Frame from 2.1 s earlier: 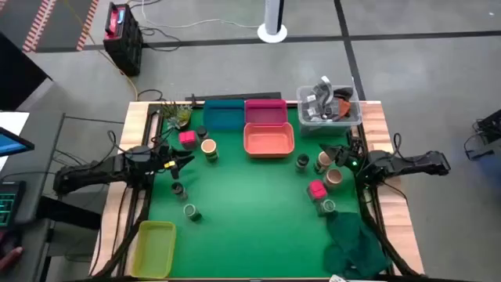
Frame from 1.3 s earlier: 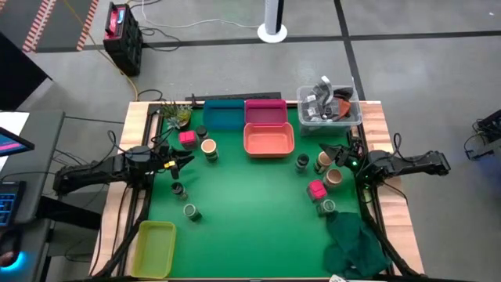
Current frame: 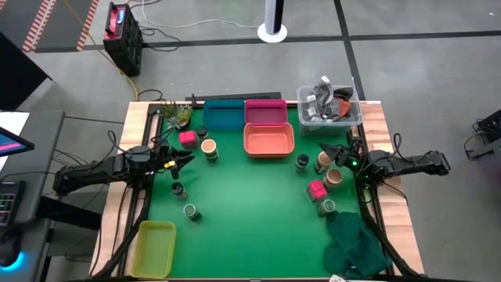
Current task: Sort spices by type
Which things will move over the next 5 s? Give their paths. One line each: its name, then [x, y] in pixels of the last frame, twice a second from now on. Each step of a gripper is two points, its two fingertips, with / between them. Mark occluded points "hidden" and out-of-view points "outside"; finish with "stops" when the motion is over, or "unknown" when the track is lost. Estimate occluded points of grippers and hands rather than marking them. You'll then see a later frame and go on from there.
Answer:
robot's left gripper: [193, 153]/[195, 157] [194, 155]/[195, 157] [192, 160]/[191, 164] [185, 160]/[182, 163] [188, 165]/[187, 169] [193, 165]/[190, 173] [197, 163]/[195, 171] [185, 167]/[187, 174] [173, 184]/[172, 194] [177, 178]/[173, 194] [178, 180]/[175, 196]
robot's right gripper: [319, 144]/[319, 144] [319, 144]/[319, 143] [319, 144]/[319, 143] [324, 136]/[323, 136] [321, 134]/[320, 135] [296, 138]/[296, 138] [281, 153]/[283, 151] [275, 172]/[277, 169] [269, 187]/[271, 182] [267, 190]/[273, 177] [267, 188]/[274, 177]

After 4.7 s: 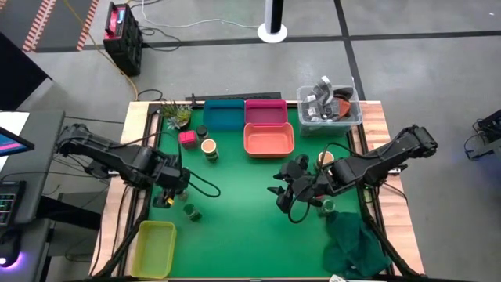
black-capped spice bottle with brownish contents: [179, 190] [179, 190] [180, 192] [181, 189] [204, 169] [217, 129] [215, 117] [212, 114] [211, 114] hidden hidden
robot's left gripper: [178, 180]/[174, 195] [181, 181]/[177, 196] [180, 186]/[178, 199] [179, 183]/[178, 193] [203, 162]/[204, 171] [216, 121]/[219, 130] [212, 103]/[218, 110] [211, 107]/[216, 114] [212, 97]/[220, 107] [219, 111]/[223, 124] [204, 161]/[206, 176]
robot's right gripper: [268, 189]/[274, 177] [267, 188]/[274, 177] [267, 187]/[274, 176] [266, 186]/[273, 175] [262, 186]/[270, 177] [261, 183]/[268, 176] [261, 180]/[268, 173] [260, 180]/[267, 174] [260, 180]/[267, 174] [268, 185]/[275, 177] [270, 190]/[276, 182]

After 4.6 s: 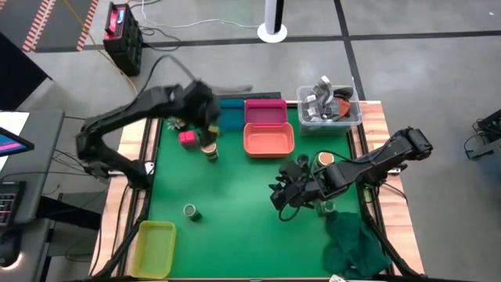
robot's left gripper: [217, 123]/[220, 137] [201, 167]/[204, 182] [190, 147]/[193, 163] [194, 125]/[196, 137] [198, 123]/[202, 134] [202, 121]/[205, 132] [199, 127]/[202, 138] [200, 126]/[205, 136] [201, 123]/[207, 133] stops
robot's right gripper: [269, 186]/[276, 179] [269, 192]/[276, 184] [268, 200]/[274, 191] [267, 197]/[273, 188] [265, 191]/[272, 183] [264, 191]/[272, 183] stops

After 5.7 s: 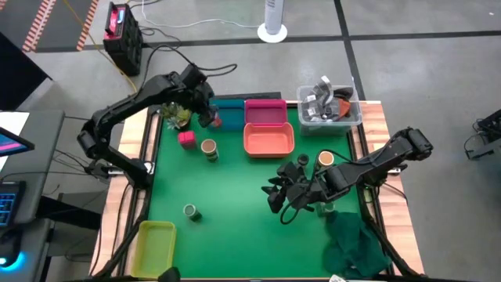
black-capped spice bottle with red contents: [214, 118] [225, 113] stops
robot's left gripper: [209, 108]/[214, 115] [219, 103]/[225, 110] [218, 102]/[224, 109] [217, 100]/[223, 110] [220, 98]/[225, 108] [231, 130]/[233, 142] [226, 134]/[227, 147] [224, 135]/[225, 148] [222, 138]/[223, 150] [220, 142]/[220, 155] [228, 155]/[228, 167]
robot's right gripper: [262, 188]/[269, 180] [261, 188]/[268, 181] [260, 186]/[267, 178] [260, 185]/[267, 178] [264, 183]/[272, 176] [292, 168]/[300, 160] [299, 168]/[312, 154] [298, 166]/[311, 154] [297, 165]/[306, 156] [297, 165]/[305, 158] [287, 168]/[295, 162]

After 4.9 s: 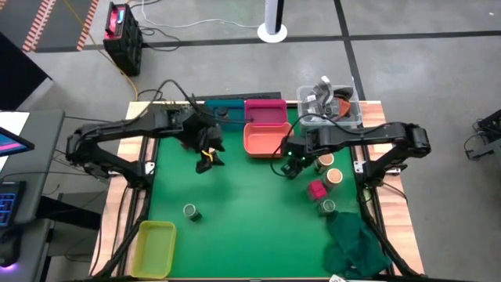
black-capped spice bottle with blue label: [296, 167] [282, 168] [268, 169] [257, 168] [252, 166] [250, 162] [248, 146] [241, 123] [239, 134] [237, 143] [239, 145]
robot's left gripper: [225, 153]/[224, 165] [242, 156]/[243, 171] [256, 162]/[256, 182] [259, 158]/[260, 178] [258, 158]/[259, 174] [259, 160]/[260, 169] [251, 141]/[253, 149] [246, 120]/[249, 126] [246, 139]/[245, 145] [245, 144]/[243, 151] [247, 143]/[245, 150]
robot's right gripper: [290, 168]/[298, 162] [280, 172]/[288, 166] [267, 169]/[276, 165] [259, 164]/[267, 161] [258, 163]/[266, 161] [256, 163]/[266, 161] [268, 155]/[279, 151] [267, 161]/[278, 156] [258, 148]/[267, 139] [249, 144]/[256, 133] [238, 150]/[247, 135]

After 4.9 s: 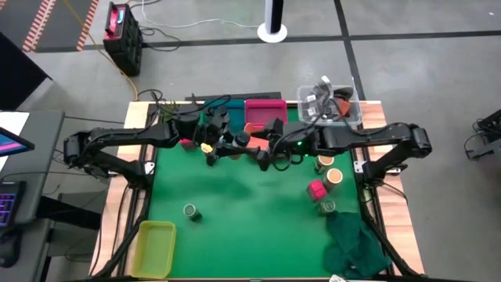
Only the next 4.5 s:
black-capped spice bottle with blue label: [239, 145] [240, 146] [243, 145] [245, 147] [245, 152] [245, 153] [243, 146] [237, 123] [233, 115] hidden
robot's left gripper: [247, 144]/[244, 151] [247, 145]/[244, 152] [246, 149]/[242, 158] [241, 145]/[238, 159] [245, 148]/[243, 161] [247, 151]/[244, 160] [246, 148]/[244, 155] [236, 120]/[237, 127] [230, 100]/[236, 104] [232, 108]/[240, 111]
robot's right gripper: [241, 150]/[250, 135] [236, 145]/[243, 134] [237, 144]/[243, 135] [241, 146]/[246, 136] [240, 154]/[245, 144] [239, 155]/[245, 144] [245, 158]/[252, 144] [258, 161]/[267, 148] stops

